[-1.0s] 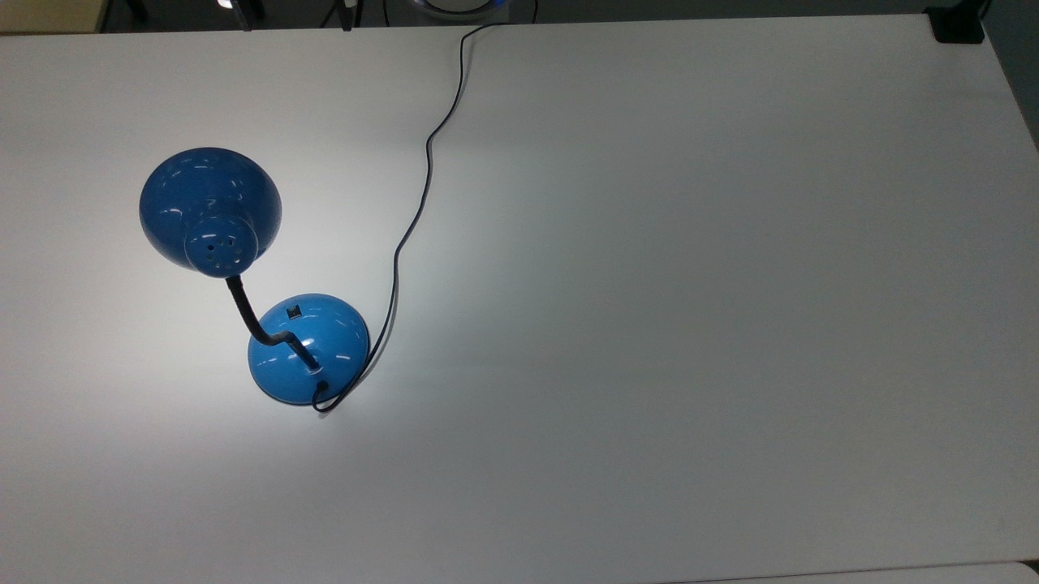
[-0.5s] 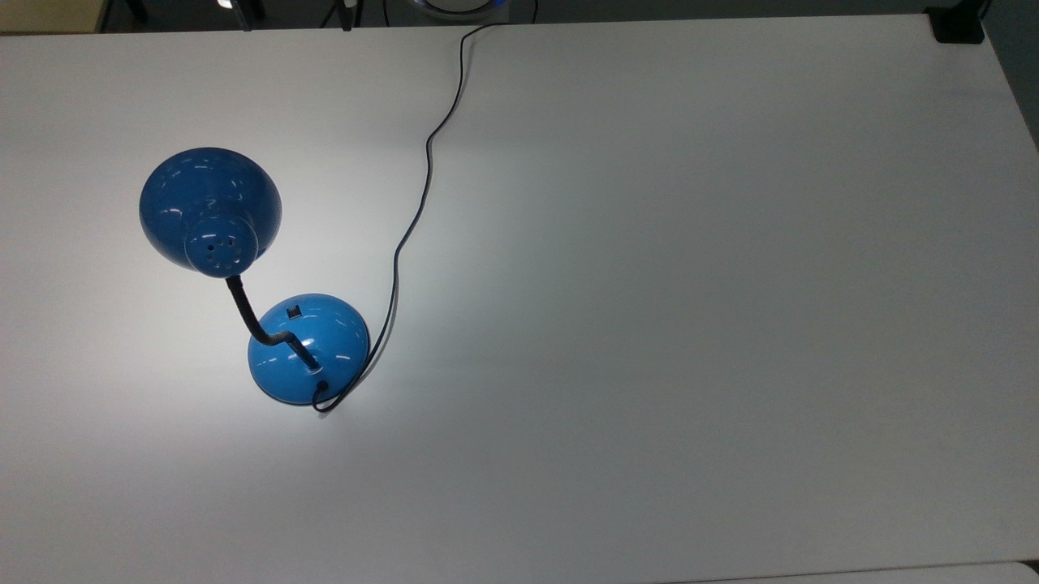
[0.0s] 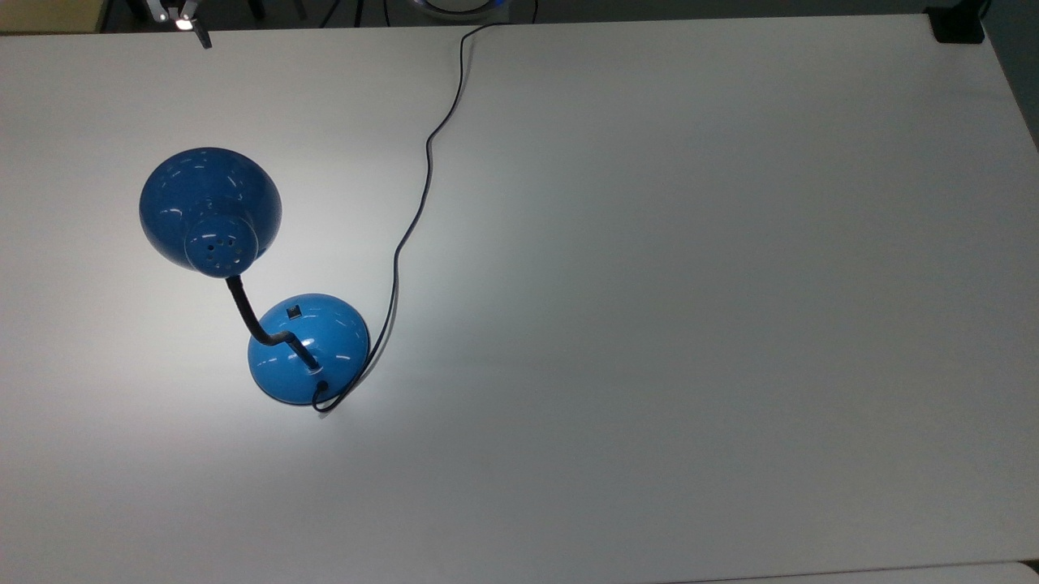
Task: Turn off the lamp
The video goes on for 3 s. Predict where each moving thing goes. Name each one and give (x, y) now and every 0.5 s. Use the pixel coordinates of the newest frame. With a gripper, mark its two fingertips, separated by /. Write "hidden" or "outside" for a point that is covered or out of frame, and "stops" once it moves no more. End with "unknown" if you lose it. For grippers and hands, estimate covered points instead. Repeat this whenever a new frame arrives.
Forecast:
gripper: (212, 44)/(299, 21) (241, 178)/(272, 170) (273, 275)/(274, 275) (294, 303)/(295, 303) (296, 309)/(297, 309) (269, 229)/(286, 225) (174, 69)/(249, 49)

